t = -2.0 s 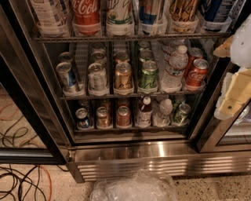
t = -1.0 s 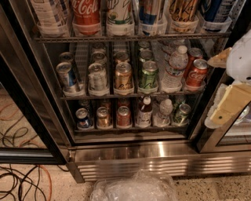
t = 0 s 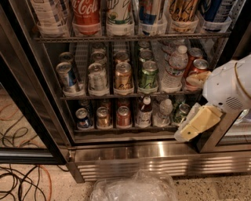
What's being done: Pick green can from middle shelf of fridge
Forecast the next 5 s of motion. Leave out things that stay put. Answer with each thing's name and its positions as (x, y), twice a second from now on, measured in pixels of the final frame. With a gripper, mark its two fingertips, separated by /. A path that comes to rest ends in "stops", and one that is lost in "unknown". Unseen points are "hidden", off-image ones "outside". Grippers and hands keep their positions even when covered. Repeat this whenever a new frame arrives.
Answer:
robot gripper: (177, 138)/(186, 80) (168, 140)/(182, 84) (160, 142)/(178, 88) (157, 141)/(178, 89) (152, 136)/(178, 90) (144, 131)/(178, 93) (136, 126)/(177, 95) (126, 123)/(172, 97) (119, 121)/(166, 98) (113, 119)/(161, 100) (114, 118)/(164, 100)

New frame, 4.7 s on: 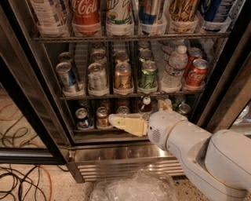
robot gripper: (110, 118)/(160, 100) (116, 118)/(166, 100) (118, 119)/(170, 100) (115, 121)/(168, 99) (113, 122)/(166, 103) (112, 122)/(165, 107) (114, 121)/(167, 107) (116, 119)/(169, 105) (118, 114)/(173, 100) (120, 108)/(176, 95) (120, 103)/(174, 93)

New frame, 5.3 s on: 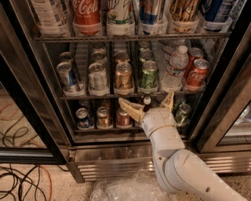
robot gripper: (120, 99)/(173, 92) (120, 98)/(173, 92) (122, 96)/(174, 92) (124, 94)/(171, 91) (128, 93)/(167, 89) (131, 90)/(163, 87) (135, 88)/(158, 86) (133, 79)/(159, 78) (133, 77)/(159, 75) (134, 74)/(159, 73) (136, 73)/(159, 72)

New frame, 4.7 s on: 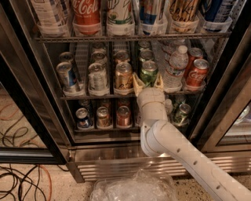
green can: (148, 75) (148, 75) (148, 75) (148, 75) (148, 73) (148, 70) (150, 68) (152, 68) (153, 73) (157, 79) (155, 81)
second green can: (146, 64) (146, 64) (146, 64) (146, 64) (146, 64) (146, 64) (146, 64) (146, 65) (146, 67) (147, 72) (148, 74)
third green can: (144, 54) (144, 54) (144, 54) (144, 54) (144, 54) (144, 54) (144, 54) (144, 54) (145, 57) (145, 60) (146, 63)
robot gripper: (134, 73)/(159, 72) (136, 72)/(159, 73) (137, 72)/(159, 73) (137, 72)/(159, 72) (136, 71)/(159, 71) (136, 68)/(160, 68) (137, 67)/(162, 66) (139, 67)/(164, 66) (140, 73)/(166, 71) (143, 82)/(168, 77) (141, 85)/(166, 79)

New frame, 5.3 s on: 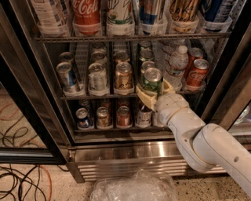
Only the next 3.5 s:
green can: (152, 82) (150, 82) (146, 88) (142, 96) (138, 106) (136, 113) (133, 121) (131, 122)
robot gripper: (138, 86)/(164, 79) (136, 86)/(161, 79) (131, 93)/(158, 84) (127, 104)/(154, 91) (124, 117)/(150, 99) (120, 123)/(147, 105) (117, 130)/(144, 111) (114, 132)/(142, 111)

